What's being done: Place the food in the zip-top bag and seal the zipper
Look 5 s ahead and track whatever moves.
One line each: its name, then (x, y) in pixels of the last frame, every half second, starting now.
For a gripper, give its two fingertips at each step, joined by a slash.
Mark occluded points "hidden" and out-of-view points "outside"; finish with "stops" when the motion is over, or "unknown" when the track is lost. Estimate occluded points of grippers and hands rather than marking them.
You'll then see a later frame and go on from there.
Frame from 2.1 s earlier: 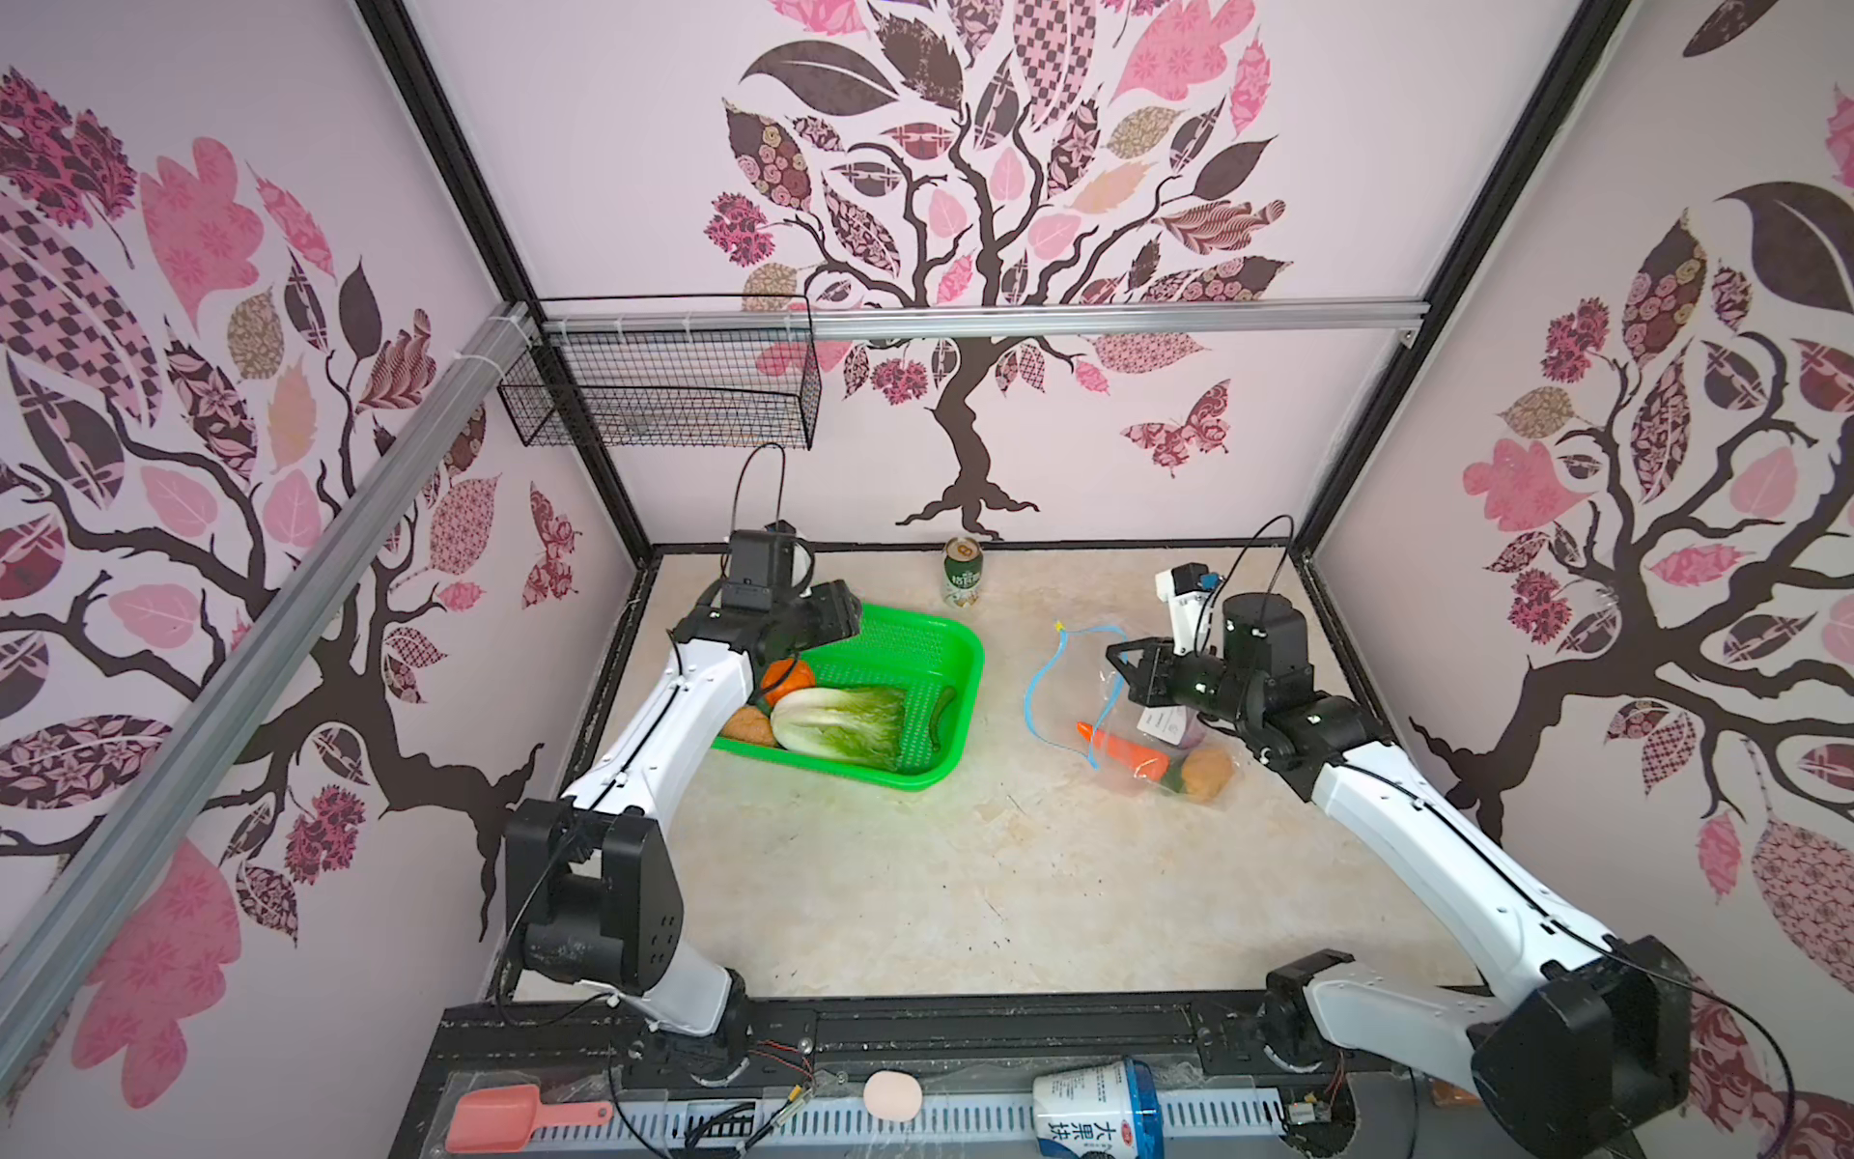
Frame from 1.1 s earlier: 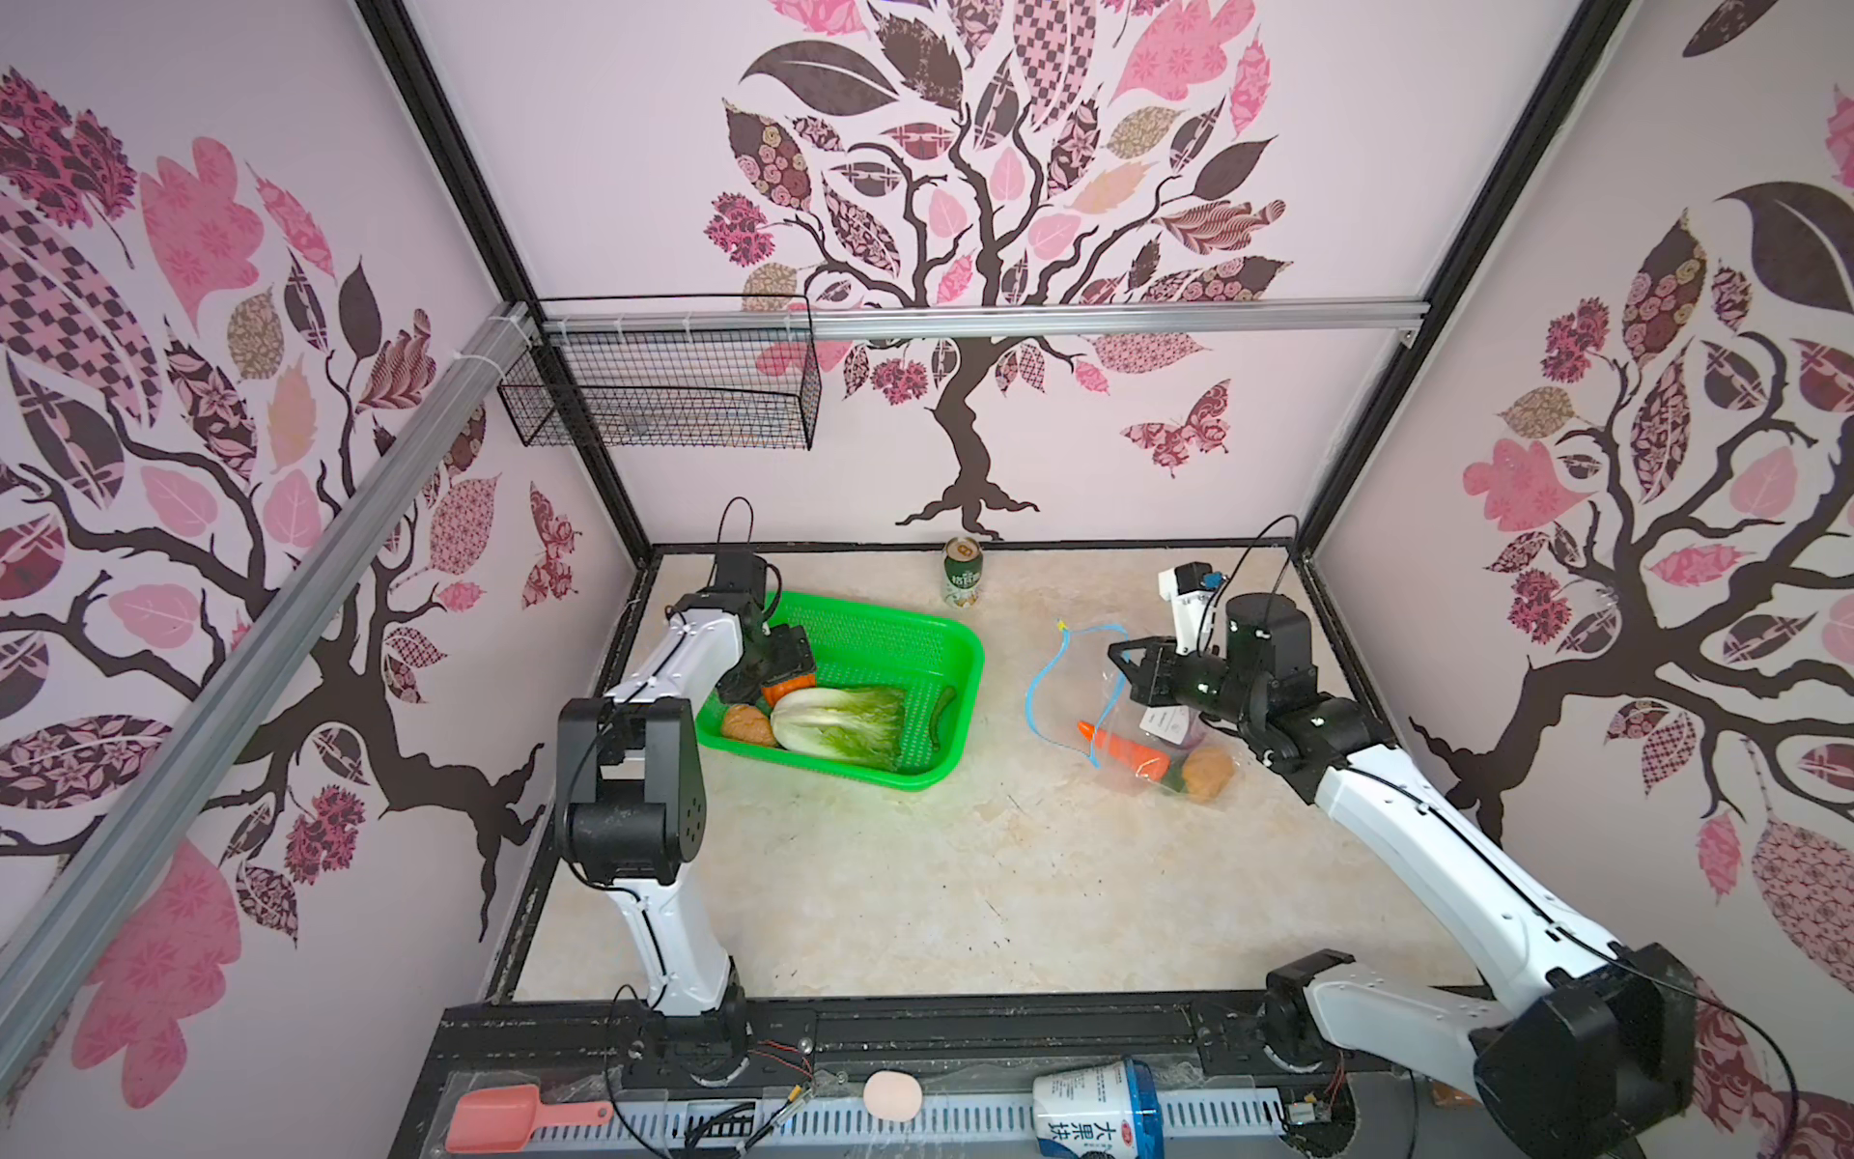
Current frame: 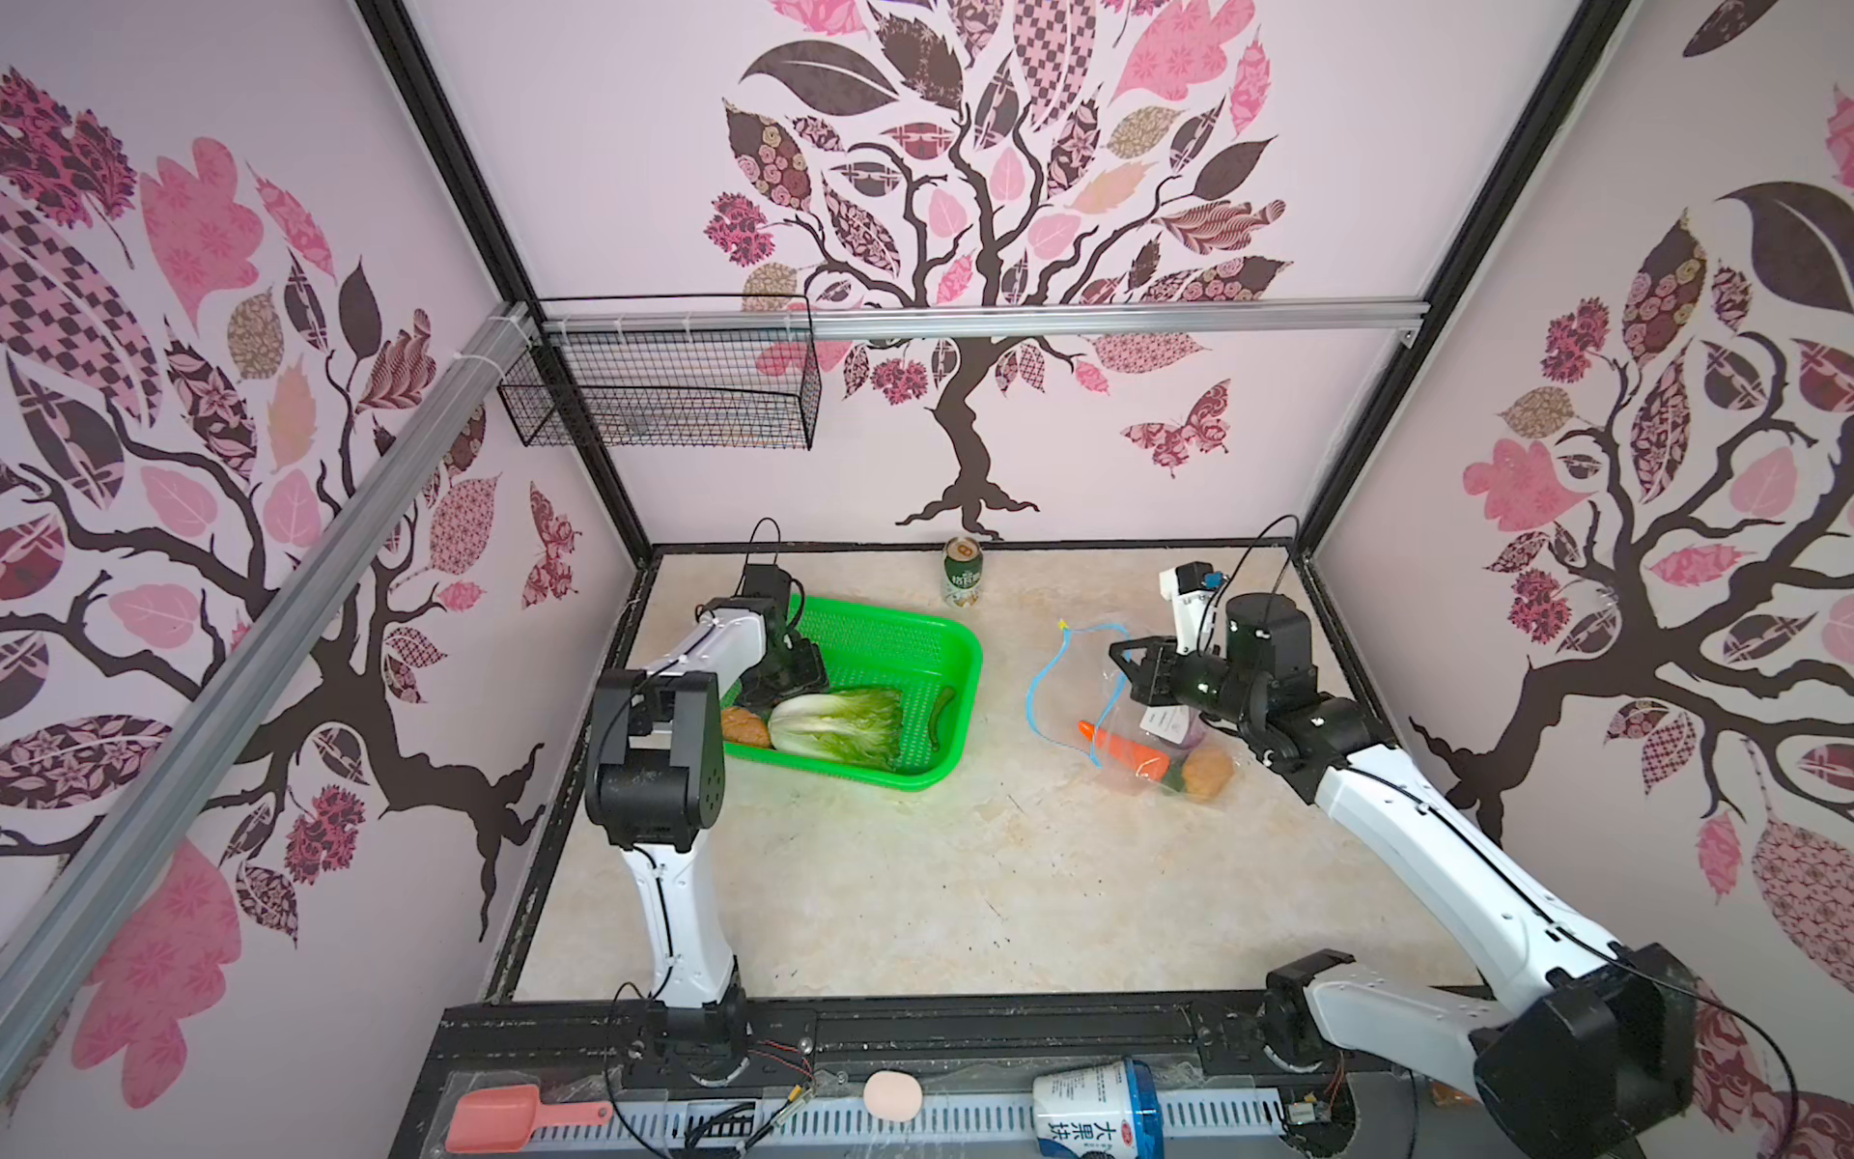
round orange fruit: (788, 681) (791, 655) hidden (914, 619) (1015, 654) (1076, 678) (1083, 684) (1081, 724) (1103, 741) stops
robot's left gripper: (775, 700)/(818, 685) (771, 658)/(815, 642) (808, 646)/(852, 633) (912, 630)/(954, 626) (1043, 664)/(1080, 669) (1058, 693)/(1096, 696) (1060, 698)/(1104, 701) (1047, 695)/(1102, 699) (1022, 652)/(1077, 654) (861, 596)/(919, 592) (755, 613)/(813, 611)

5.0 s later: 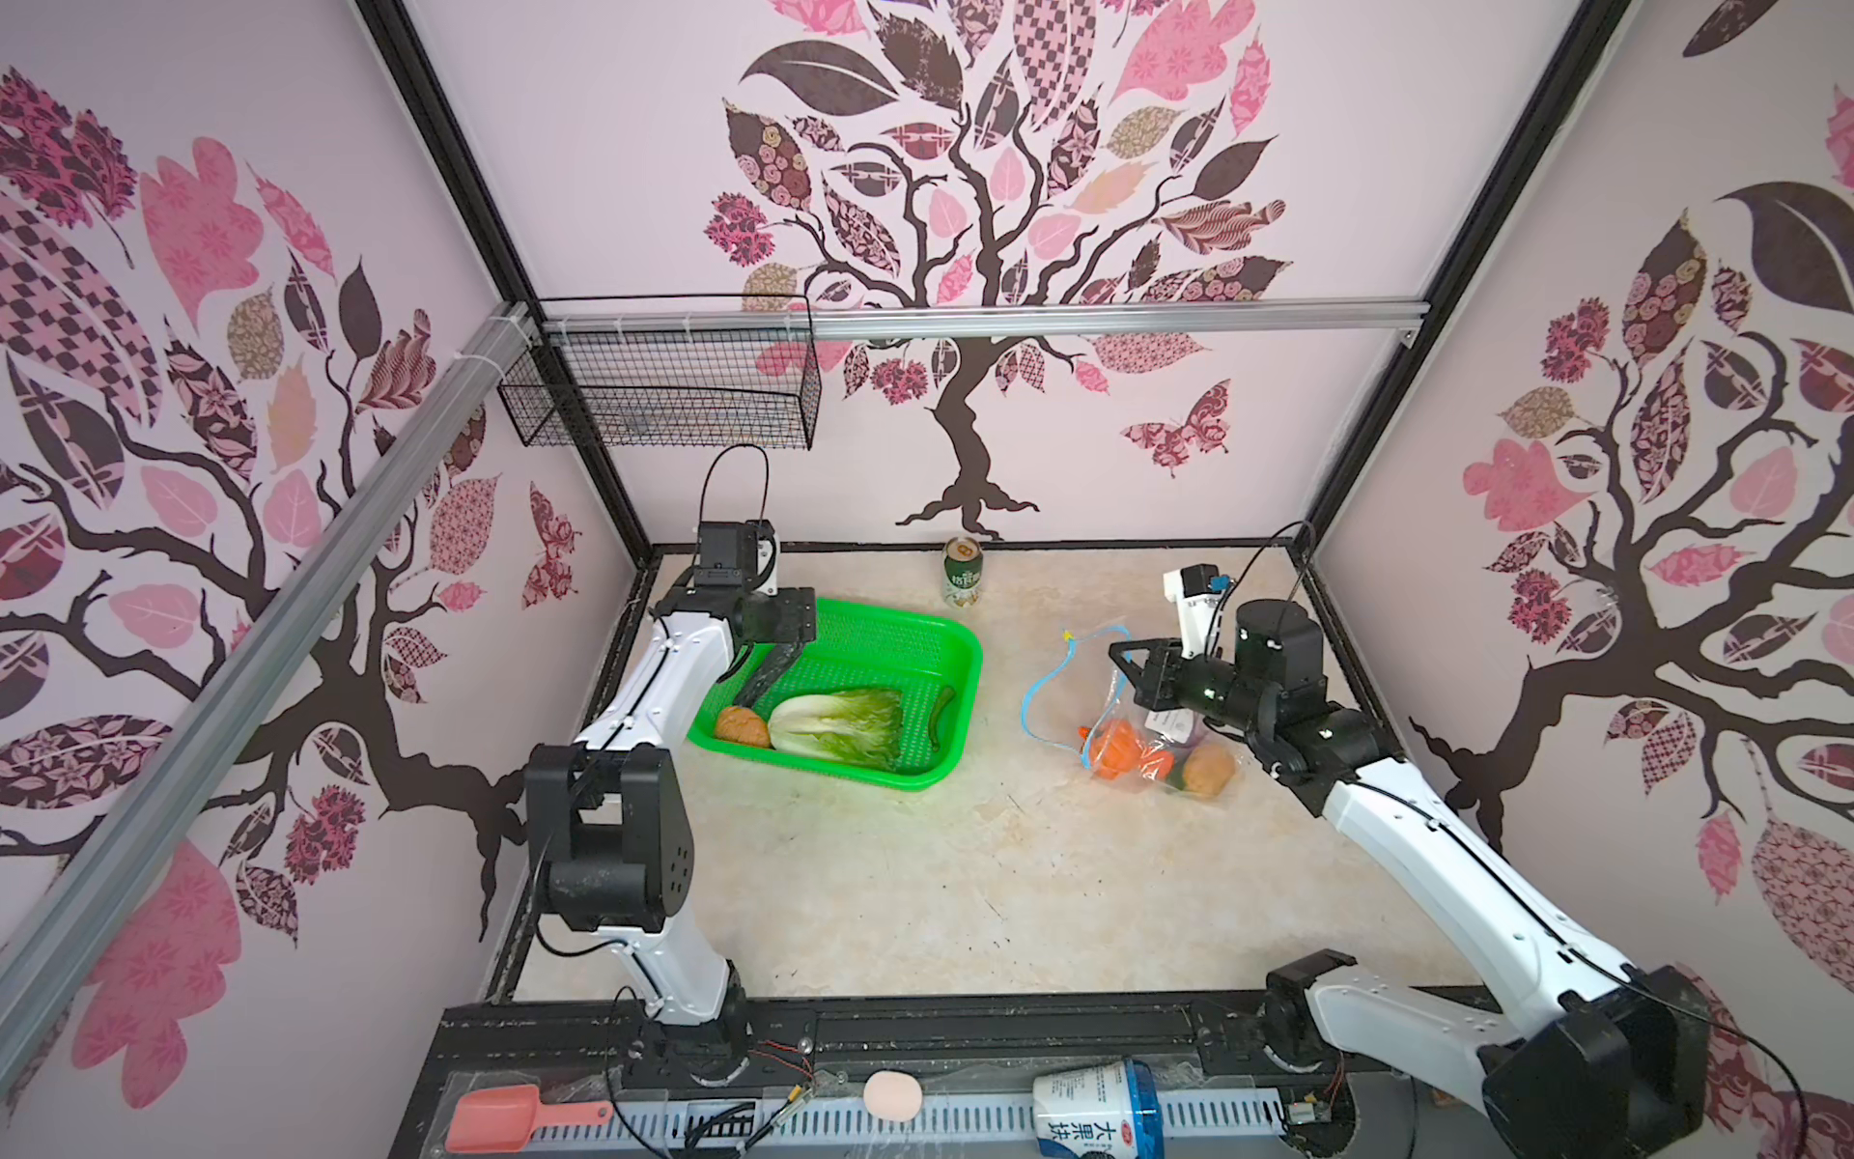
dark eggplant: (768, 672) (768, 672) (768, 672) (773, 669) (791, 666) (814, 610) (930, 615) (1052, 658) (1061, 679) (1068, 713) (1075, 697)
robot's left gripper: (755, 614)/(812, 613) (750, 639)/(801, 640) (753, 665)/(802, 666) (766, 675)/(800, 674) (778, 670)/(801, 669) (797, 603)/(820, 603) (937, 616)/(958, 618) (1057, 655)/(1077, 660) (1071, 667)/(1090, 675) (1075, 727)/(1092, 736) (1082, 680)/(1101, 687)

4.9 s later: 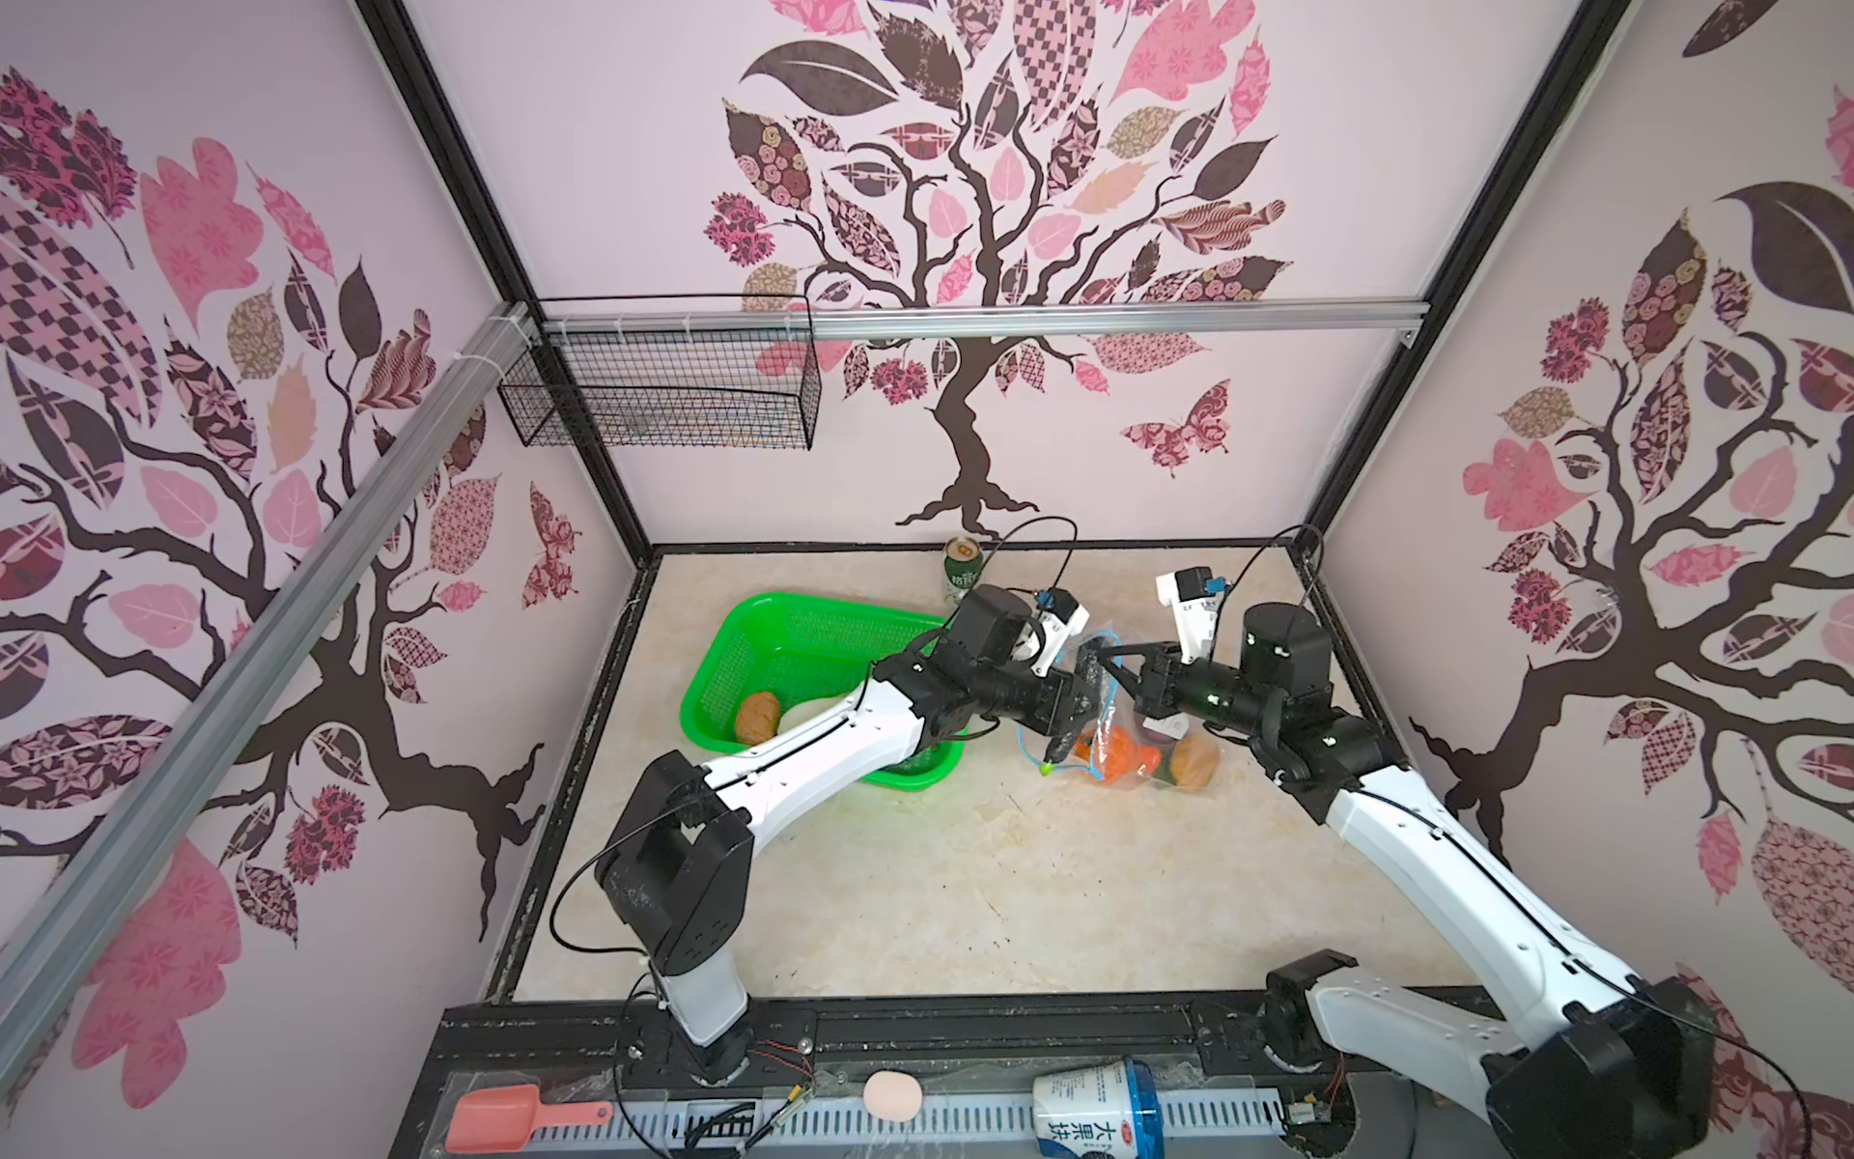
dark eggplant: (1075, 704) (1075, 669) (1109, 704) stops
brown potato: (756, 719) (756, 719) (756, 719) hidden hidden (756, 719) (756, 719) (754, 719) (763, 723) (772, 699) (834, 674)
robot's left gripper: (1082, 699)/(1101, 707) (1077, 664)/(1098, 667) (1062, 669)/(1105, 673) (997, 646)/(1038, 646) (832, 638)/(880, 630) (735, 660)/(786, 653) (716, 690)/(765, 678) (732, 718)/(782, 705) (749, 722)/(787, 714) (753, 697)/(789, 691) (801, 656)/(839, 653)

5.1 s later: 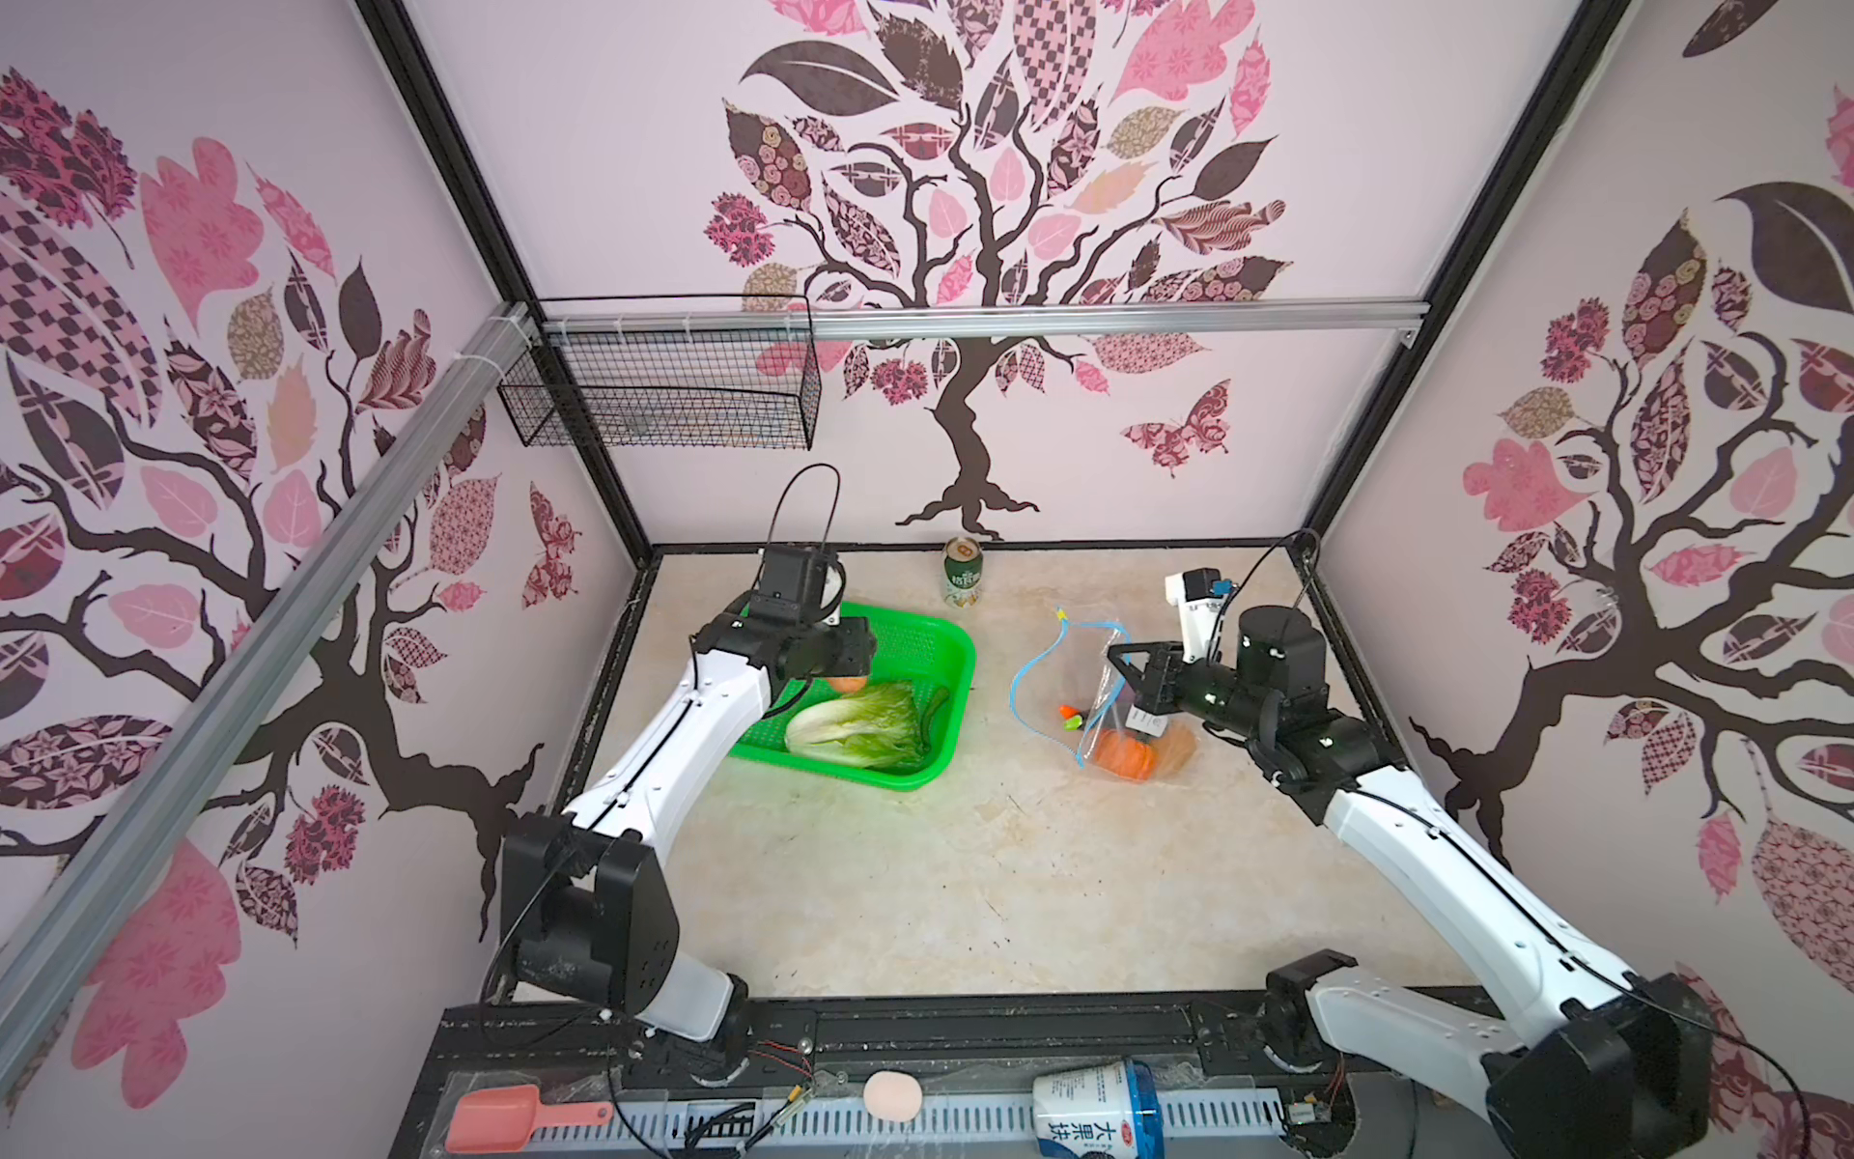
round orange fruit: (1127, 753) (1127, 753) (1128, 753) (1131, 753) (1141, 753) (1140, 753) (1112, 743) (1031, 711) (1107, 736) (1132, 749) (1124, 748)
dark eggplant: (1118, 713) (1118, 713) (1119, 713) (1124, 713) (1127, 713) (1126, 712) (1108, 694) (1051, 656) (1119, 693) (1151, 714) (1147, 713)
brown potato: (849, 669) (979, 676) (1073, 689) (1069, 720) (1112, 742) (1111, 741) (1091, 727) (1010, 685) (1087, 713) (1128, 733) (1124, 733)
clear zip-top bag with blue zipper: (1107, 704) (1110, 704) (1115, 704) (1124, 704) (1121, 704) (1114, 703) (1101, 685) (1067, 652) (1119, 666) (1130, 693) (1124, 698)
orange carrot: (1107, 733) (1107, 733) (1107, 733) (1109, 733) (1109, 733) (1108, 732) (1088, 716) (1033, 684) (1096, 685) (1125, 694) (1121, 695)
tan potato: (1170, 748) (1170, 748) (1172, 747) (1177, 745) (1182, 745) (1180, 745) (1146, 743) (1026, 727) (1109, 754) (1161, 769) (1159, 768)
robot's left gripper: (835, 646)/(872, 645) (996, 615)/(1031, 622) (1062, 672)/(1096, 688) (1055, 695)/(1092, 711) (1036, 664)/(1092, 684) (1002, 683)/(1039, 687) (1025, 706)/(1027, 706) (1046, 594)/(1049, 594) (1107, 618)/(1109, 619) (1044, 683)/(1080, 687) (862, 628)/(933, 650)
robot's right gripper: (1111, 650)/(1111, 650) (1111, 650)/(1111, 650) (1108, 651)/(1109, 651) (1106, 653)/(1106, 653) (1107, 653)/(1107, 653) (1107, 653)/(1107, 653) (1108, 653)/(1108, 653) (1138, 602)/(1138, 602) (1192, 596)/(1193, 596) (1157, 636)/(1157, 636) (1155, 629)/(1155, 629)

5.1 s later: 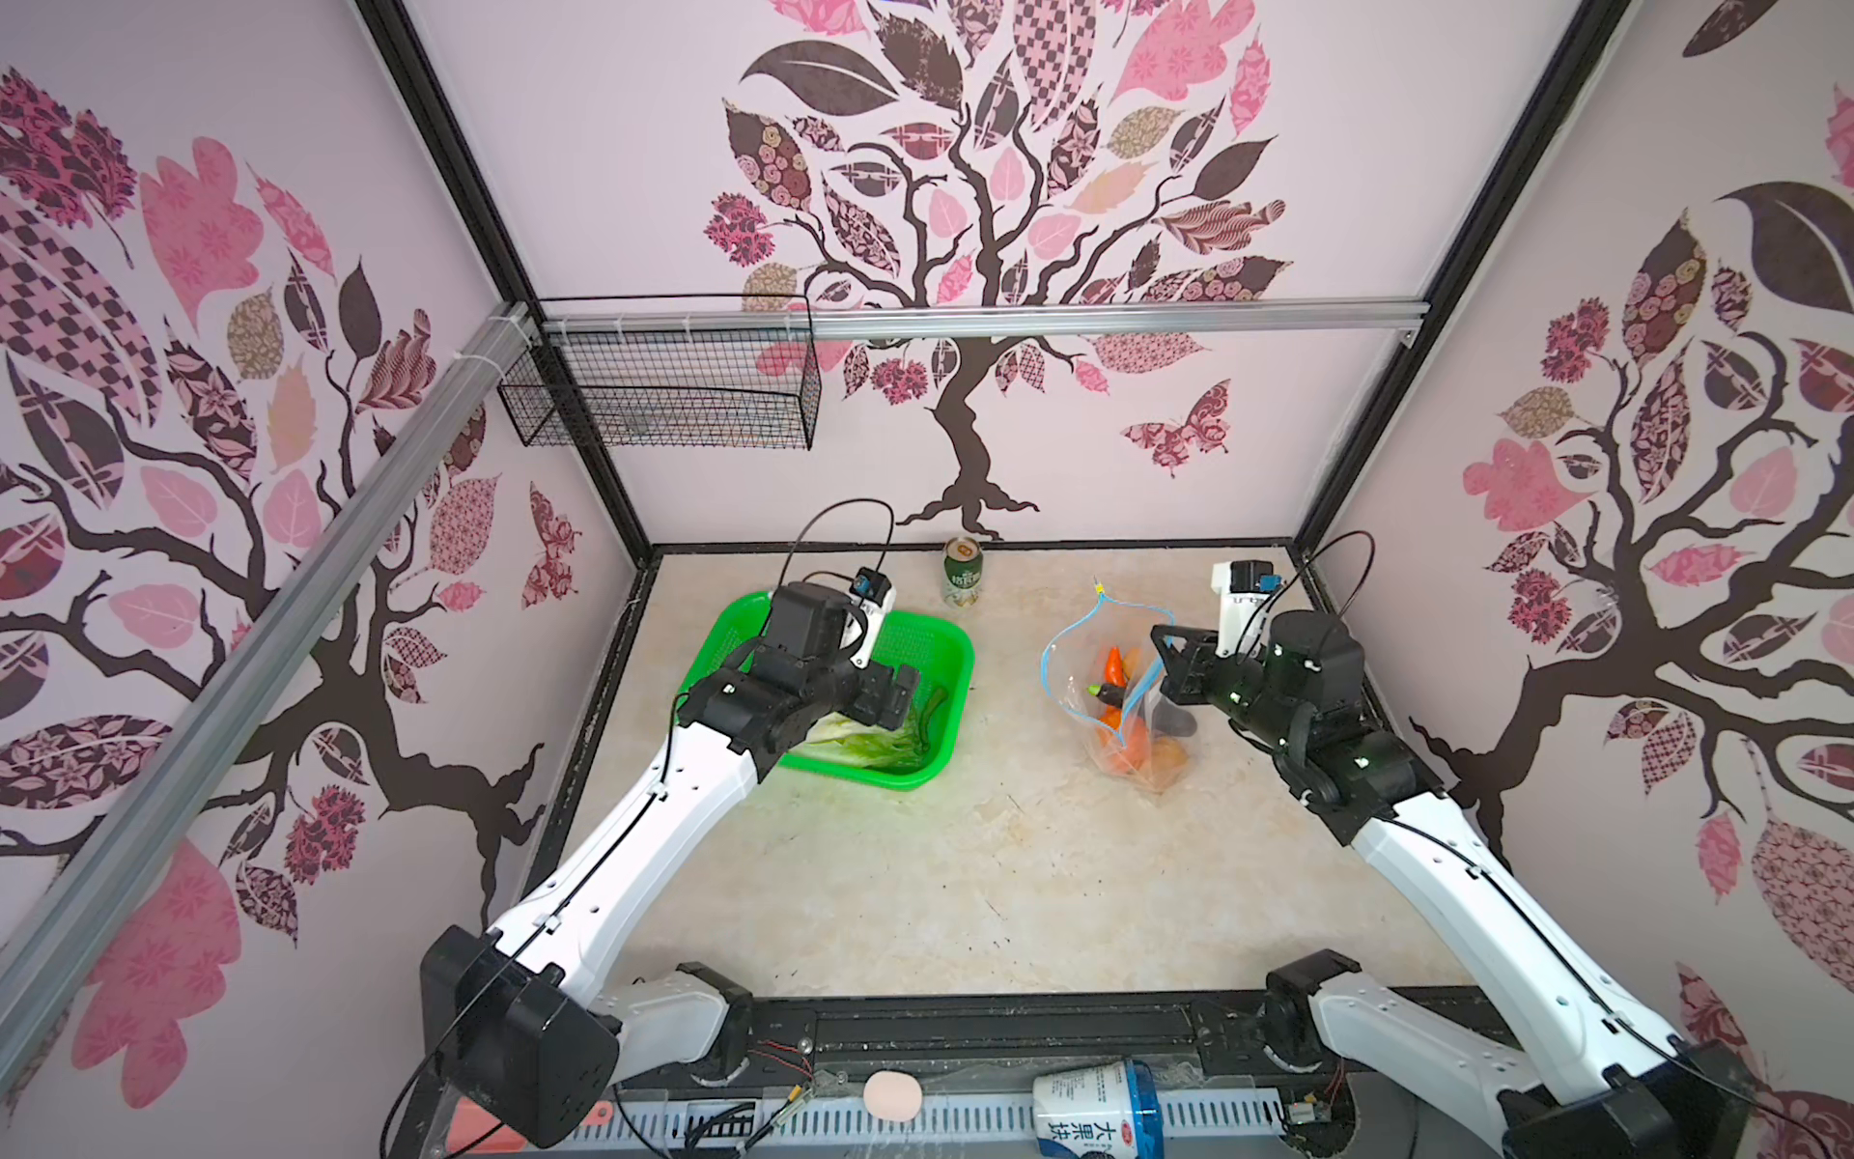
napa cabbage: (855, 724) (852, 719) (844, 711) (836, 703) (829, 695) (826, 693) (826, 693) (835, 687) (840, 680) (840, 659) (886, 607)
robot's left gripper: (848, 649)/(917, 680) (840, 685)/(895, 733) (833, 697)/(881, 746) (815, 647)/(873, 682) (809, 650)/(878, 666) (756, 698)/(827, 690) (782, 720)/(845, 707) (801, 716)/(860, 703) (822, 709)/(861, 699) (828, 694)/(857, 686) (855, 625)/(886, 621)

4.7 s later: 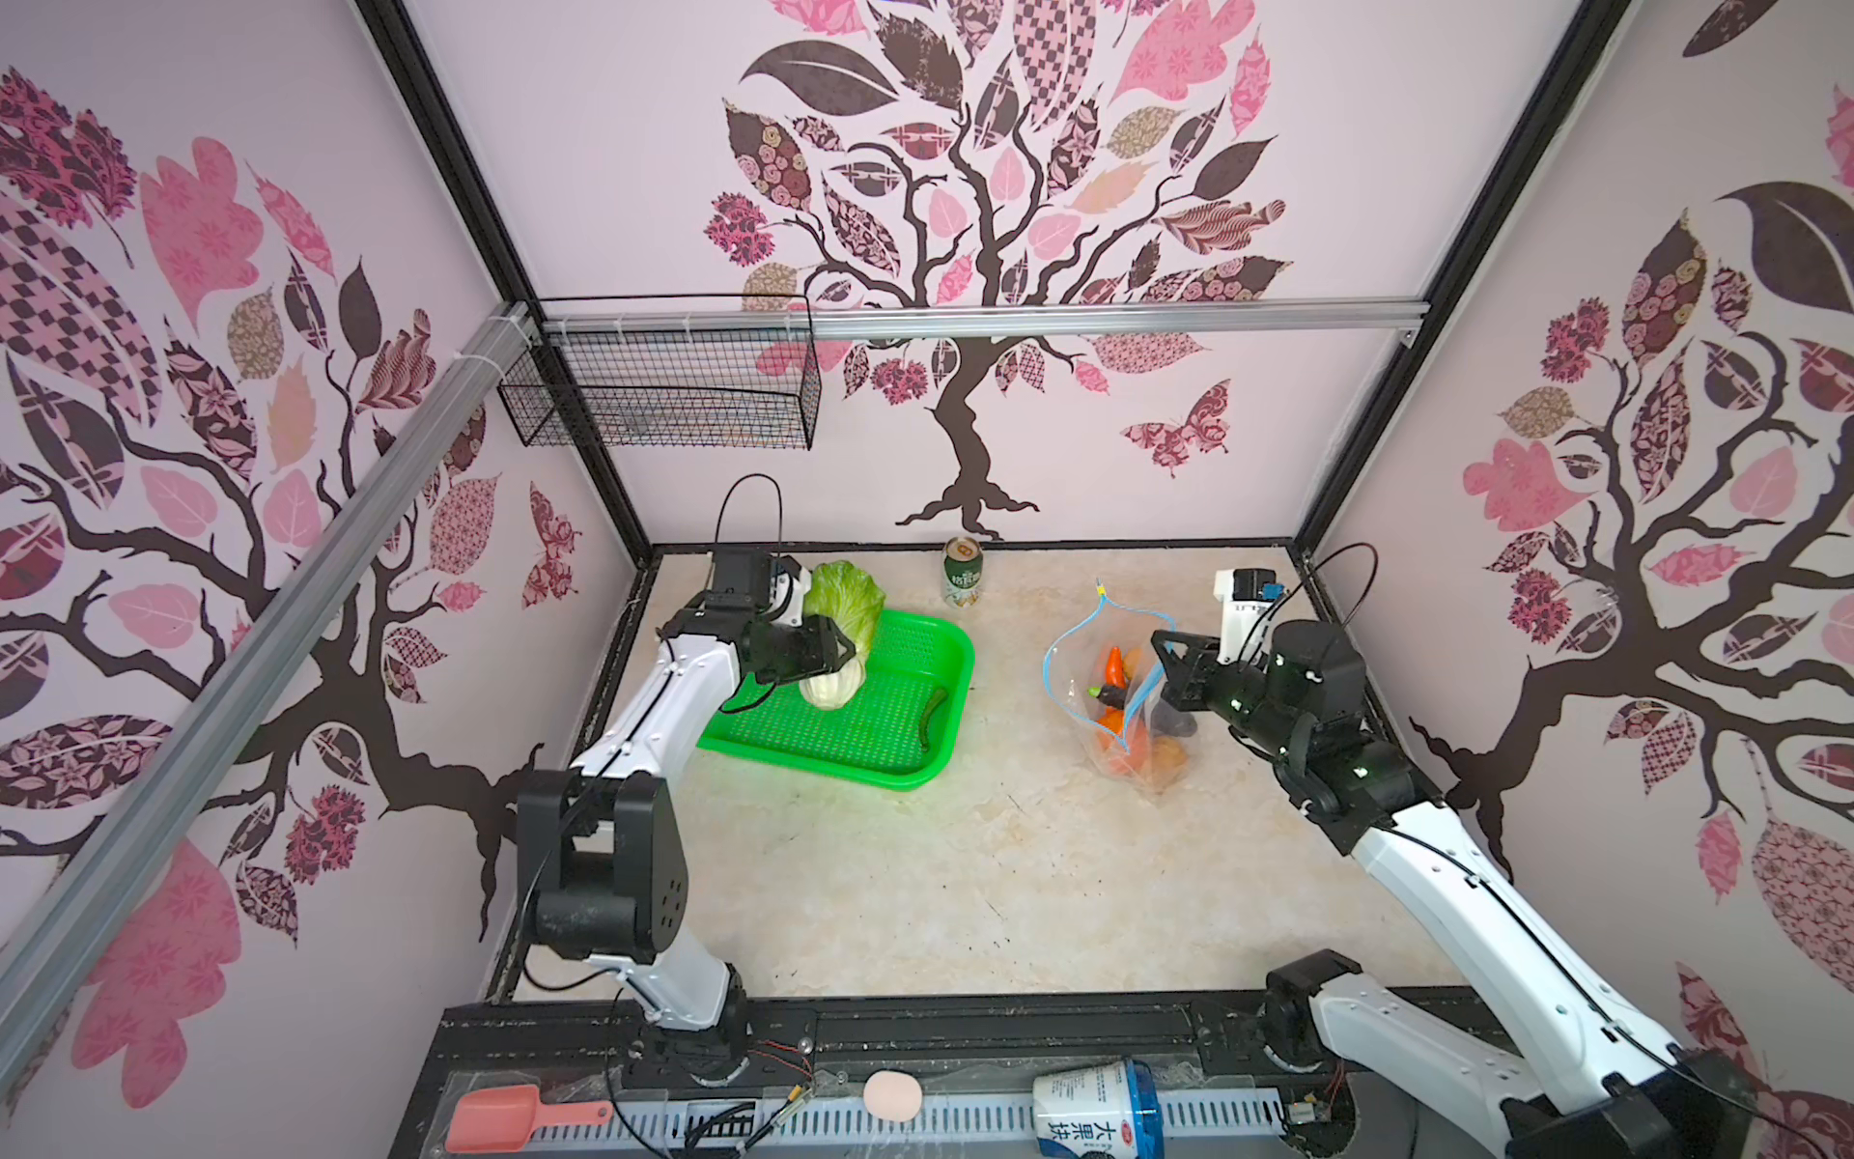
round orange fruit: (1124, 748) (1115, 745) (1115, 745) (1118, 742) (1118, 744) (1148, 745) (1162, 745) (1166, 745) (1159, 747) (1103, 744) (1050, 740)
dark eggplant: (1147, 713) (1139, 707) (1144, 707) (1149, 712) (1152, 713) (1162, 706) (1167, 704) (1170, 704) (1169, 705) (1134, 713) (1086, 714)
brown potato: (1124, 733) (1118, 730) (1118, 730) (1121, 730) (1121, 730) (1144, 732) (1154, 733) (1157, 733) (1148, 734) (1091, 725) (1040, 723)
napa cabbage: (837, 635) (918, 588) (1092, 606) (1102, 613) (1106, 633) (1114, 644) (1115, 646) (1116, 644) (1115, 637) (1072, 591) (1072, 607)
clear zip-top bag with blue zipper: (1124, 698) (1112, 701) (1121, 704) (1128, 704) (1132, 704) (1154, 699) (1160, 695) (1161, 693) (1156, 694) (1111, 700) (1073, 701)
orange carrot: (1121, 695) (1115, 695) (1118, 698) (1123, 701) (1124, 704) (1149, 711) (1160, 713) (1164, 713) (1163, 713) (1120, 702) (1076, 708)
tan potato: (1159, 768) (1156, 765) (1156, 765) (1158, 765) (1159, 765) (1182, 756) (1192, 750) (1196, 748) (1195, 750) (1137, 774) (1077, 774)
robot's left gripper: (823, 659)/(852, 652) (907, 606)/(938, 606) (1073, 624)/(1105, 638) (1085, 627)/(1116, 644) (1085, 646)/(1121, 667) (1075, 667)/(1135, 705) (1083, 664)/(1144, 701) (1078, 636)/(1139, 663) (1100, 629)/(1128, 636) (1058, 588)/(1076, 591) (1051, 587)/(1068, 590)
robot's right gripper: (1154, 635)/(1155, 635) (1136, 641)/(1136, 641) (1138, 636)/(1138, 636) (1139, 627)/(1139, 627) (1142, 625)/(1142, 626) (1166, 615)/(1166, 615) (1158, 615)/(1159, 615) (1154, 619)/(1154, 619) (1145, 625)/(1145, 625) (1112, 608)/(1112, 608) (1099, 599)/(1100, 599)

